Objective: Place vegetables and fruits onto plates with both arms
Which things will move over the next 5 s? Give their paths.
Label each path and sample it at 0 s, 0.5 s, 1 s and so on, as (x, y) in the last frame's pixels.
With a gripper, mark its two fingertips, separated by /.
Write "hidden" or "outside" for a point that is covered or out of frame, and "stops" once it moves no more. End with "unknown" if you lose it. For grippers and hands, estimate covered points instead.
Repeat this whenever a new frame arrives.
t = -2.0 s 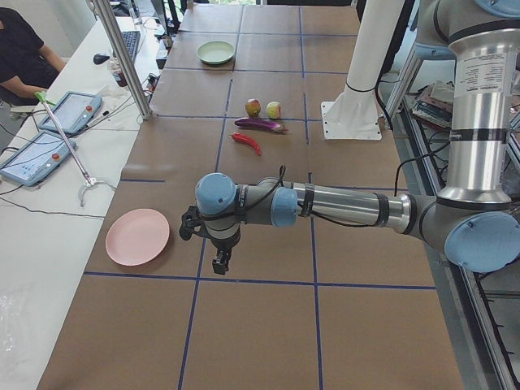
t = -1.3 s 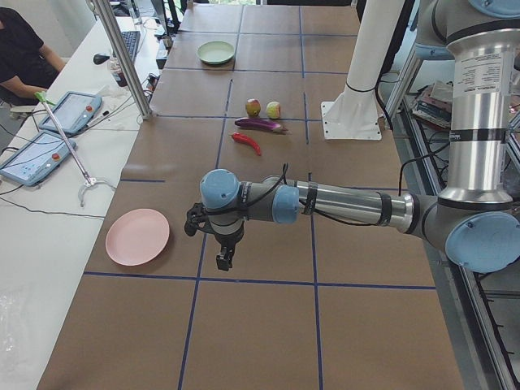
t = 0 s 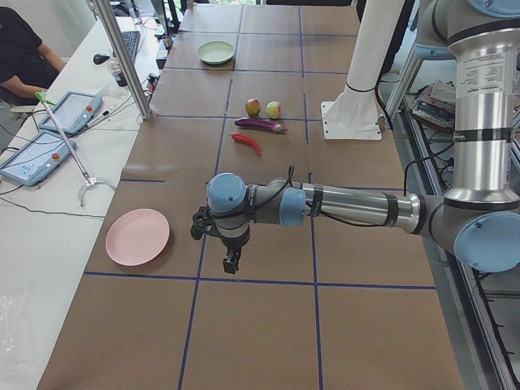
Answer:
yellow-pink peach: (274, 110) (274, 110) (274, 110) (274, 110) (274, 110) (274, 110) (273, 110) (273, 110) (269, 101) (261, 80) (251, 60)
robot's left gripper: (235, 269)/(243, 241) (237, 269)/(245, 242) (237, 268)/(245, 241) (237, 268)/(245, 241) (237, 268)/(245, 241) (237, 268)/(245, 241) (237, 268)/(245, 241) (240, 271)/(248, 243) (241, 270)/(249, 243) (235, 230)/(241, 206) (237, 170)/(242, 150)
robot's right gripper: (268, 6)/(267, 0) (268, 10)/(266, 4) (256, 23)/(256, 18) (250, 44)/(252, 40) (262, 79)/(266, 73) (269, 102)/(275, 95) (272, 111)/(278, 103) (269, 113)/(275, 106) (266, 109)/(271, 103) (265, 84)/(270, 79) (248, 62)/(252, 56)

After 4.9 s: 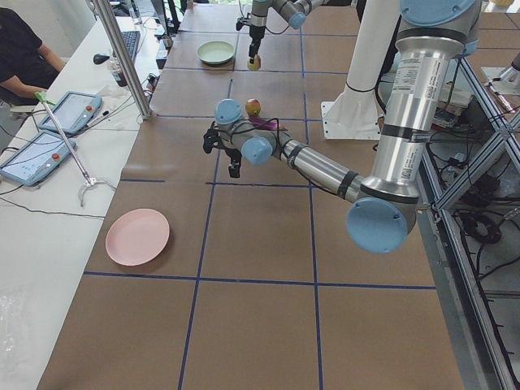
yellow-pink peach: (254, 63) (240, 53) (228, 48) (218, 43) (216, 43) stops
red-yellow pomegranate: (253, 107) (253, 107) (253, 107) (253, 107) (253, 107) (253, 107) (253, 107) (253, 107) (248, 100) (238, 86) (229, 72)
purple eggplant: (260, 124) hidden hidden (259, 124) (250, 123) (242, 121) (222, 134) (190, 161) (167, 188) (153, 214) (141, 236)
robot's left gripper: (237, 178)/(241, 158) (247, 137)/(253, 120) (256, 126)/(261, 111) (261, 129)/(266, 116) (262, 129)/(264, 123) (253, 126)/(255, 122) (225, 131)/(225, 127) (193, 159)/(194, 156) (169, 200)/(170, 197) (157, 228)/(158, 224) (138, 235)/(143, 222)
robot's right gripper: (252, 65)/(255, 60) (230, 46)/(232, 39) (218, 44)/(220, 36) (215, 42)/(218, 34) (225, 51)/(229, 46) (243, 71)/(248, 66) (253, 94)/(259, 88) (253, 109)/(260, 101) (252, 110)/(258, 103) (245, 101)/(251, 96) (226, 72)/(233, 68)

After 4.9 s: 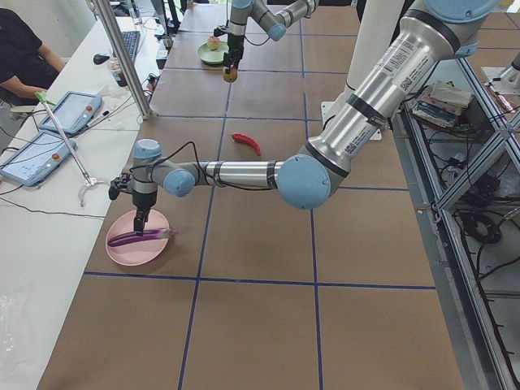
red-yellow pomegranate: (230, 74) (224, 61) (218, 48) (219, 42) (224, 45) stops
red chili pepper: (247, 142) (247, 142) (247, 142) (247, 142) (247, 142) (247, 142) (234, 148) (218, 156) (196, 181) (172, 212) (148, 243)
robot's left gripper: (141, 234)/(144, 224) (136, 216)/(141, 198) (172, 170)/(171, 151) (220, 145)/(222, 130) (229, 140)/(236, 127) (234, 143)/(243, 132) (240, 143)/(244, 138) (214, 150)/(217, 146) (167, 203)/(168, 198) (136, 237)/(136, 232) (130, 244)/(130, 229)
robot's right gripper: (228, 76)/(235, 72) (217, 55)/(222, 49) (213, 44)/(217, 37) (219, 41)/(222, 32) (220, 39)/(223, 30) (224, 34)/(227, 27) (227, 30)/(230, 24) (230, 28)/(234, 22) (237, 29)/(241, 23) stops

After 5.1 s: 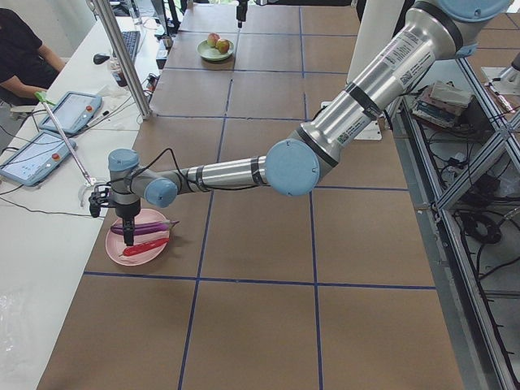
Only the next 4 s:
robot's left gripper: (130, 245)/(130, 228) (130, 251)/(133, 227) (135, 268)/(144, 241) (142, 268)/(151, 240) (153, 274)/(162, 246) (209, 271)/(214, 243) (231, 270)/(234, 243) (236, 269)/(238, 241) (242, 272)/(243, 244)
robot's right gripper: (240, 30)/(244, 24) (241, 24)/(244, 18) (242, 16)/(244, 9) (247, 11)/(248, 4) (249, 8)/(250, 1) (260, 6)/outside (268, 6)/outside stops

